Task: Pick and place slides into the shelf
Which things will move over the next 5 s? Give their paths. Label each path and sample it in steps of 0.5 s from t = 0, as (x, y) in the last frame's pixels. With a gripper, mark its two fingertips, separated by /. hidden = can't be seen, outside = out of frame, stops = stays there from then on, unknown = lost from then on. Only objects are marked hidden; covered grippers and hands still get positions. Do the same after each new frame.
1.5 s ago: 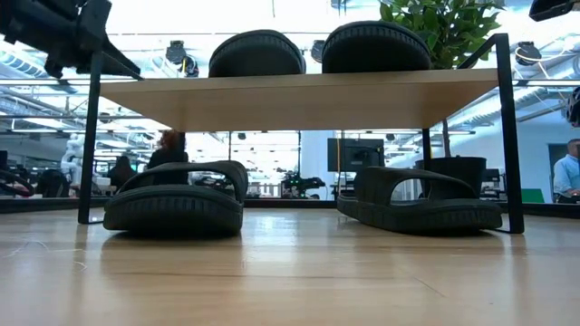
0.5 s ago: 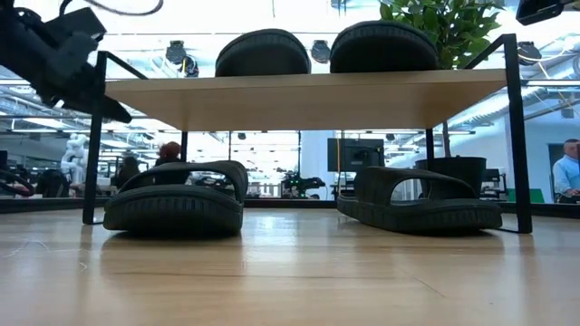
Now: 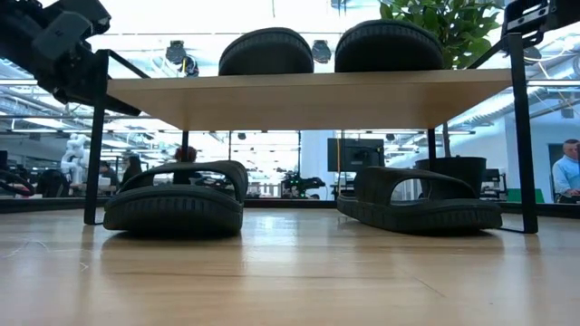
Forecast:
wooden shelf with black metal frame: (313, 110) (319, 109) (326, 108) (332, 107) stops
black slide sandal: (266, 57) (276, 54) (287, 51) (295, 49) (295, 49) (295, 49) (295, 49) (294, 49) (293, 50) (292, 51) (290, 54)
black slide sandal: (389, 51) (400, 49) (411, 48) (420, 47) (420, 47) (420, 47) (420, 47) (419, 47) (418, 47) (416, 48) (413, 49)
robot's left gripper: (142, 111)/(142, 111) (145, 118)/(145, 118) (145, 105)/(145, 105) (146, 100)/(146, 100) (149, 53)/(149, 53) outside outside (127, 98)/(109, 110) (166, 126)/(141, 151) (180, 156)/(157, 190) (197, 171)/(182, 197)

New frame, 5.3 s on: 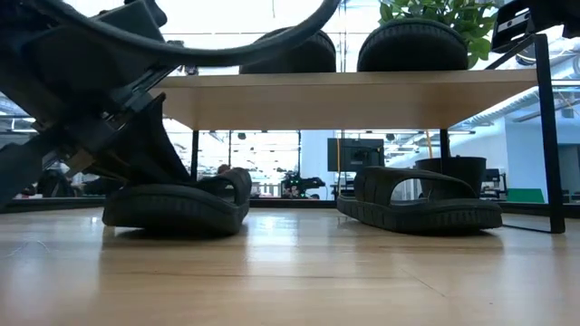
black slide sandal: (179, 202) (205, 197) (237, 191) (237, 199) (237, 201) (237, 201) (238, 201) (240, 201) (243, 201) stops
robot's left gripper: (184, 193)/(182, 196) (214, 175)/(214, 176) (244, 166)/(244, 166) (242, 171)/(237, 183) (237, 112)/(225, 131) (188, 159)/(187, 159) (206, 194)/(206, 194) (213, 221)/(213, 221) (211, 172)/(211, 172) (178, 78)/(178, 78) (207, 83)/(207, 83)

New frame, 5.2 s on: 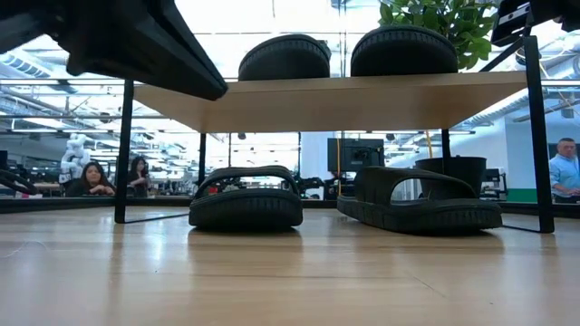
black slide sandal: (285, 62) (285, 62) (285, 62) (285, 62) (285, 62) (295, 67) (310, 75) (310, 74) (310, 74) (309, 75) (303, 78)
black slide sandal: (404, 55) (404, 55) (404, 55) (404, 55) (404, 55) (404, 55) (404, 55) (404, 55) (404, 55) (401, 56) (390, 59)
robot's left gripper: (214, 89)/(214, 89) (217, 92)/(217, 92) (216, 92)/(215, 92) (216, 92)/(216, 92) (219, 88)/(219, 88) (270, 48)/(270, 48) (271, 12)/(271, 12) (173, 41)/(173, 41) (172, 44)/(172, 44) (168, 52)/(168, 52) (167, 60)/(167, 60)

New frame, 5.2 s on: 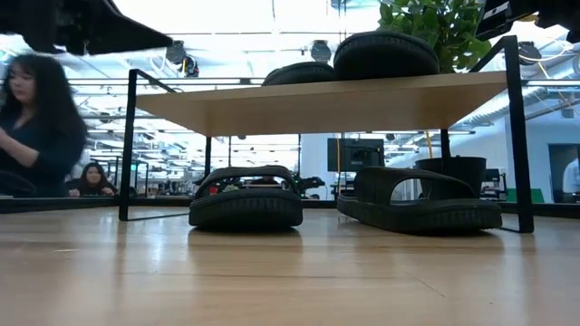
black slide sandal: (301, 80) (301, 80) (301, 80) (299, 82) (306, 79) (312, 74) (314, 70) (312, 63) stops
black slide sandal: (386, 60) (386, 60) (386, 60) (381, 62) (393, 59) (405, 55) (414, 51) (414, 45) stops
robot's left gripper: (169, 44)/(169, 44) (150, 37)/(150, 37) (164, 78)/(164, 78) (170, 103)/(170, 103) (172, 103)/(172, 103) (157, 87)/(157, 87) (141, 78)/(141, 78) (117, 68)/(117, 68) (129, 73)/(129, 73) (123, 69)/(121, 69) (124, 68)/(123, 68)

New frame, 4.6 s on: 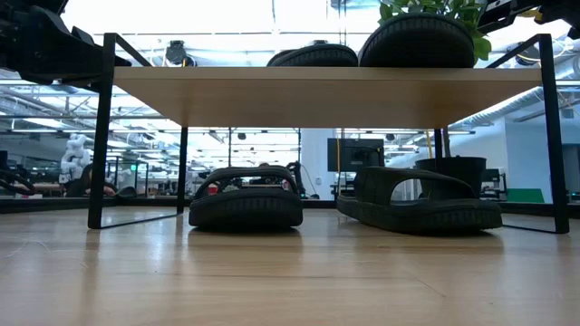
robot's left gripper: (124, 69)/(122, 69) (126, 69)/(124, 68) (141, 73)/(129, 68) (135, 78)/(122, 77) (127, 71)/(126, 75) outside outside outside (116, 29)/(116, 29) (94, 40)/(94, 40) (98, 49)/(97, 48)
robot's right gripper: outside outside outside outside outside outside outside outside (476, 7)/(476, 7) outside outside

